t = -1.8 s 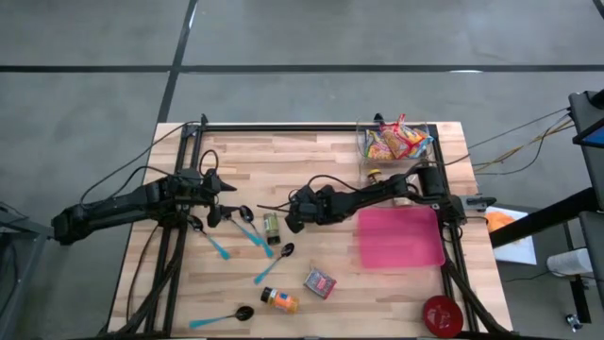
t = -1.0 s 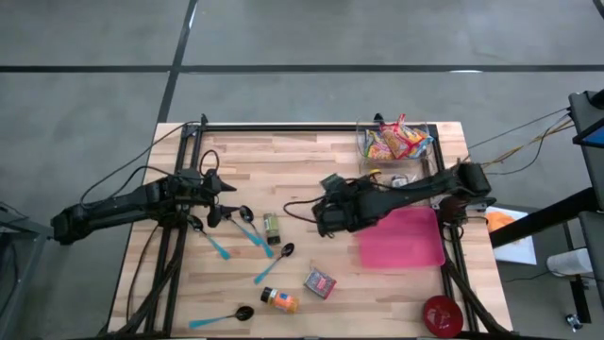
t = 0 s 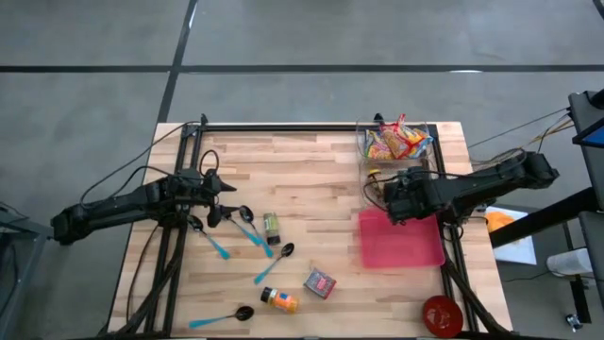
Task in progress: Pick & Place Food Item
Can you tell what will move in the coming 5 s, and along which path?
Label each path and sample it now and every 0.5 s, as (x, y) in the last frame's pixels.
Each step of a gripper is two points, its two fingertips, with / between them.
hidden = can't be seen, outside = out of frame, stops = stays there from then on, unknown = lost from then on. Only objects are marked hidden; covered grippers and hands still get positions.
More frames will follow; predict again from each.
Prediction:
dark green spice tin: (414, 175) hidden hidden hidden hidden (409, 183) (408, 184) (408, 185) (408, 184) (408, 184) hidden
white-labelled spice jar: hidden (400, 190) (400, 190) (401, 190) (399, 190) (395, 191) (389, 191) stops
robot's right gripper: (400, 184)/(415, 183) (409, 179)/(425, 178) (410, 175)/(426, 175) (407, 178)/(422, 177) (405, 180)/(420, 178) (400, 181)/(415, 178) (400, 184)/(416, 182) (399, 182)/(417, 180) (396, 174)/(415, 174) (370, 168)/(385, 165) (336, 182)/(348, 175)

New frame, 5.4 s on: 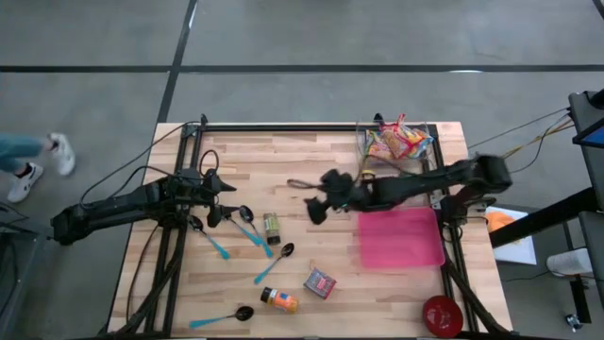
green-lidded spice jar: (272, 229) hidden hidden hidden hidden hidden hidden hidden (305, 204) (314, 203) (342, 191)
robot's right gripper: (305, 199)/(318, 188) (278, 219)/(291, 206) (267, 224)/(280, 211) (264, 224)/(278, 211) (271, 225)/(284, 213) (276, 222)/(283, 215) (277, 222)/(283, 215) (284, 216)/(290, 210) (299, 205)/(306, 198) (313, 206)/(321, 200) (338, 192)/(347, 186)

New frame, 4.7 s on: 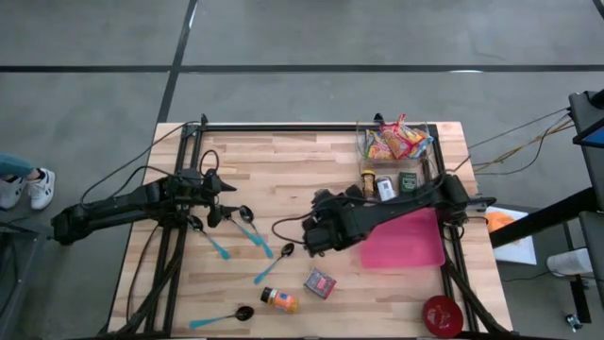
green-lidded spice jar: (321, 202) (357, 184) hidden hidden hidden hidden hidden (394, 186) stops
robot's right gripper: (322, 202)/(330, 196) (353, 184)/(363, 179) (394, 175)/(404, 174) (399, 172)/(409, 172) (394, 175)/(403, 174) (391, 177)/(400, 177) (388, 177)/(405, 177) (385, 176)/(403, 176) (376, 168)/(394, 167) (351, 178)/(366, 170) (338, 219)/(346, 202)

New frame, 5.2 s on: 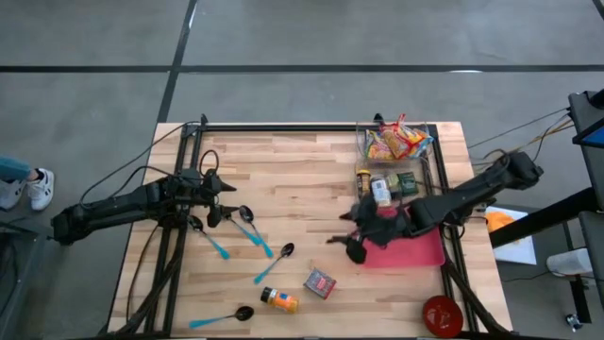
robot's right gripper: (333, 237)/(340, 218) (317, 266)/(325, 246) (312, 277)/(323, 257) (308, 289)/(320, 270) (309, 289)/(320, 270) (312, 292)/(322, 274) stops

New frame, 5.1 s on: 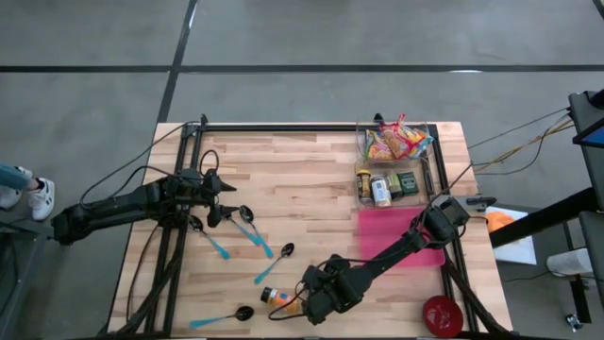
robot's right gripper: (313, 293)/(322, 277) (313, 293)/(322, 277) (314, 283)/(324, 267) (325, 250)/(339, 235) (349, 224)/(365, 211) (373, 199)/(390, 190) (394, 172)/(412, 171) (400, 171)/(418, 171) (400, 176)/(417, 176) stops

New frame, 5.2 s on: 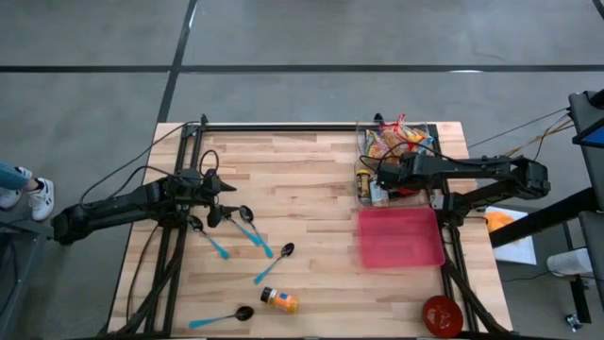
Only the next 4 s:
robot's right gripper: (397, 178)/(418, 178) (397, 177)/(419, 177) (390, 170)/(412, 169) (353, 182)/(369, 173) (320, 216)/(332, 201) (291, 257)/(301, 235) (279, 289)/(288, 263) (271, 309)/(278, 282) (275, 315)/(281, 290)

